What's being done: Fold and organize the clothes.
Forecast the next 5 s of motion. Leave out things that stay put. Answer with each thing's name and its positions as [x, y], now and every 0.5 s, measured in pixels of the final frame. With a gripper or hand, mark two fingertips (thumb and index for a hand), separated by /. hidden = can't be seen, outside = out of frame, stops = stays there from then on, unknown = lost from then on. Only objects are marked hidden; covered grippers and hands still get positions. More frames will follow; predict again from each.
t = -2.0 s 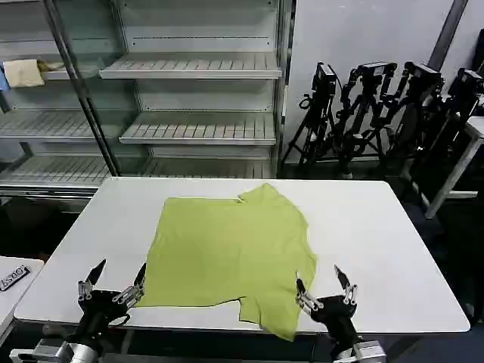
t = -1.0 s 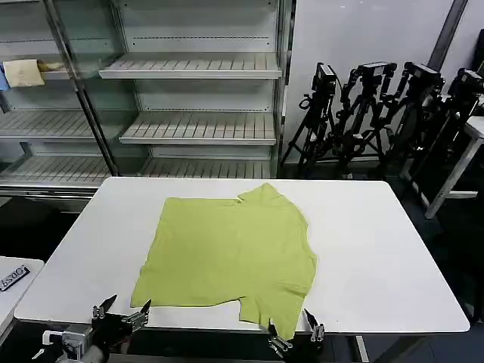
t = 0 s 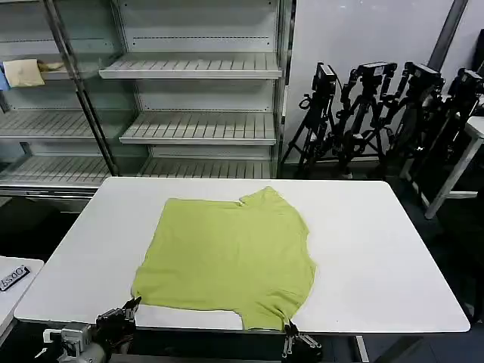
green T-shirt: [229, 257] [233, 252] [235, 242] [235, 239] [234, 236] [233, 235] [234, 235] [234, 236] [234, 237] [234, 244] [234, 259]
robot's left gripper: [138, 295]/[139, 295] [136, 279]/[137, 279] [139, 264]/[140, 264] [143, 256]/[144, 256] [145, 248]/[147, 248] [134, 244]/[160, 246] [134, 252]/[160, 253] [152, 261]/[153, 261] [156, 265]/[156, 265] [155, 274]/[156, 274] [149, 290]/[149, 290]
robot's right gripper: [288, 316]/[288, 316] [300, 292]/[300, 292] [300, 268]/[300, 268] [295, 251]/[295, 251] [289, 240]/[289, 240] [273, 243]/[297, 235] [287, 248]/[312, 240] [304, 260]/[317, 257] [311, 263]/[311, 263] [313, 270]/[313, 270] [318, 293]/[318, 293]

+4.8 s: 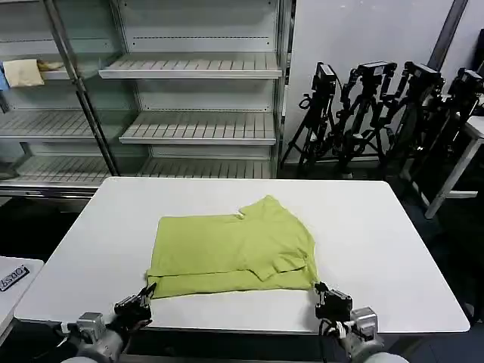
green T-shirt: [234, 252] [233, 269] [233, 270] [233, 270] [233, 270] [232, 269] [232, 268] [231, 268] [230, 267] [230, 268] [233, 275]
robot's left gripper: [153, 282]/[154, 282] [131, 296]/[157, 297] [122, 278]/[151, 279] [122, 246]/[149, 245] [141, 227]/[165, 226] [161, 222]/[164, 222] [165, 228]/[166, 228] [165, 226]/[166, 226] [162, 221]/[163, 221] [158, 225]/[159, 225] [160, 244]/[161, 244]
robot's right gripper: [316, 283]/[316, 283] [306, 308]/[334, 299] [309, 279]/[337, 271] [289, 234]/[314, 228] [276, 213]/[298, 208] [268, 216]/[287, 211] [275, 218]/[275, 218] [273, 216]/[273, 216] [274, 208]/[274, 208] [285, 214]/[285, 214] [300, 232]/[300, 232]

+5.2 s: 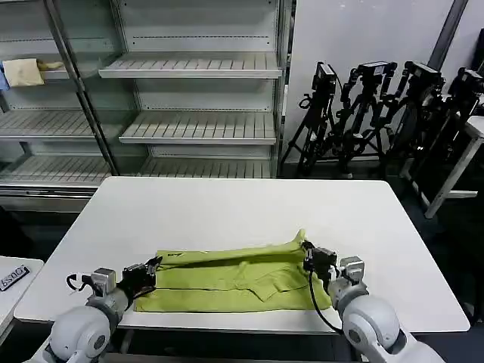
green T-shirt: [234, 278] [234, 281] [234, 281] [234, 281] [236, 281] [236, 280] [215, 275] [194, 270] [196, 270] [211, 270] [212, 272]
robot's left gripper: [160, 254]/[161, 254] [146, 259]/[171, 264] [142, 250]/[169, 252] [151, 269]/[177, 266] [165, 271]/[166, 271] [160, 264]/[161, 264] [128, 257]/[129, 256] [100, 236]/[101, 235] [146, 231]/[147, 230] [192, 237]/[192, 236] [212, 250]/[229, 241]
robot's right gripper: [302, 243]/[302, 243] [287, 264]/[311, 258] [291, 261]/[317, 255] [295, 267]/[322, 262] [296, 269]/[323, 263] stops

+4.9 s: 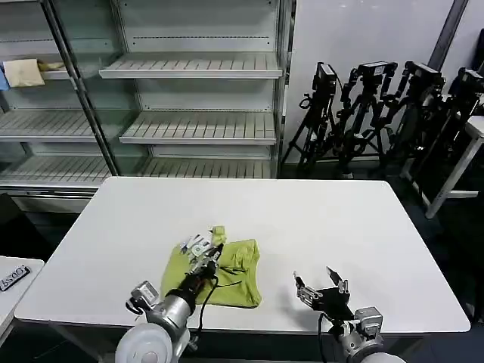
robot's left gripper: [215, 243]/[218, 242] [215, 253]/[233, 244] [188, 243]/[206, 233] [201, 237]/[220, 230] [202, 242]/[222, 236] [171, 252]/[192, 245] [172, 258]/[190, 249] [176, 259]/[193, 249] [160, 258]/[178, 248] [179, 265]/[196, 256] [188, 261]/[189, 261]
robot's right gripper: [297, 271]/[324, 266] [295, 270]/[322, 265] [291, 267]/[318, 262] [289, 265]/[316, 260] [289, 264]/[316, 259] [290, 265]/[316, 259] [293, 266]/[320, 261] [297, 269]/[324, 264] [298, 273]/[326, 267] [302, 272]/[330, 267] [303, 274]/[332, 269]

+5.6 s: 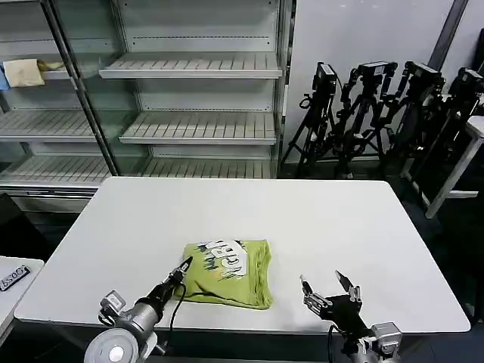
green T-shirt: [225, 274] [209, 272] [110, 256] [68, 241] [117, 247] [166, 254] [175, 255] [175, 255] [175, 255] [175, 255] [187, 250]
robot's left gripper: [188, 257]/[188, 256] [175, 251]/[176, 250] [87, 231]/[88, 231] [72, 208]/[74, 208] [183, 250]/[184, 251] [212, 232]/[237, 242] [210, 223]/[235, 231] [146, 228]/[175, 230] [119, 239]/[151, 237] [116, 245]/[148, 242] [118, 246]/[149, 242]
robot's right gripper: [304, 275]/[334, 270] [305, 273]/[335, 269] [297, 269]/[327, 264] [291, 269]/[320, 265] [292, 279]/[321, 274] [296, 280]/[326, 276] [296, 273]/[326, 269] [255, 254]/[282, 247] [206, 241]/[229, 232] [206, 238]/[206, 238] [211, 235]/[211, 235]

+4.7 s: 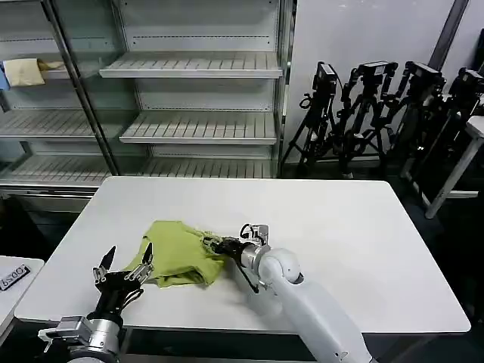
green T-shirt: [175, 255] [194, 247] [205, 243] [206, 243] [206, 243] [206, 243] [208, 245] [214, 249] [231, 258] [237, 261] [237, 261]
human hand: outside outside [457, 233]/[459, 247] outside [460, 274]/[461, 284] [469, 272]/[471, 283] [470, 279]/[472, 289] [471, 284]/[473, 293] [475, 282]/[479, 293] [472, 288]/[475, 296] [471, 289]/[474, 296]
robot's left gripper: [116, 245]/[147, 242] [122, 247]/[152, 243] [132, 250]/[162, 247] [137, 254]/[168, 251] [141, 259]/[171, 256] [141, 259]/[171, 257] [144, 260]/[174, 258] [147, 261]/[176, 259] [150, 261]/[180, 259] [151, 258]/[181, 256] [145, 253]/[176, 252]
robot's right gripper: [206, 238]/[206, 238] [218, 234]/[218, 234] [227, 224]/[242, 231] [246, 231]/[261, 238] [232, 255]/[246, 262] [235, 261]/[235, 261] [233, 266]/[233, 266] [245, 271]/[245, 271] [276, 274]/[276, 274] [289, 262]/[307, 267] [327, 252]/[356, 250]

